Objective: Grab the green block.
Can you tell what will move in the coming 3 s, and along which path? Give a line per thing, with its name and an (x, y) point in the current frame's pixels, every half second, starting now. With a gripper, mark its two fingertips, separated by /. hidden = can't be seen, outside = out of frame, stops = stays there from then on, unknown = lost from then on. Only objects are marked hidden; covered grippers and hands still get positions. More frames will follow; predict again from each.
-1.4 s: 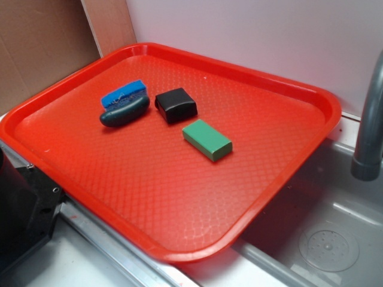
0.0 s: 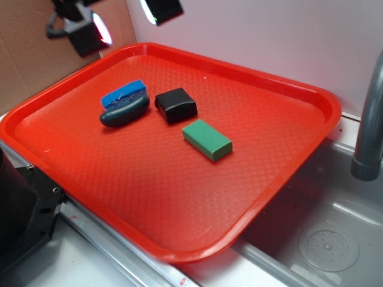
green block: (207, 140) (207, 140) (207, 140) (209, 139) (217, 127) (204, 107) (188, 72)
robot's right gripper: (109, 50)/(165, 24) (161, 109)/(209, 80) (183, 144)/(225, 116) (198, 162)/(237, 137) (213, 146)/(244, 127) (194, 118)/(227, 103) (158, 60)/(199, 51)

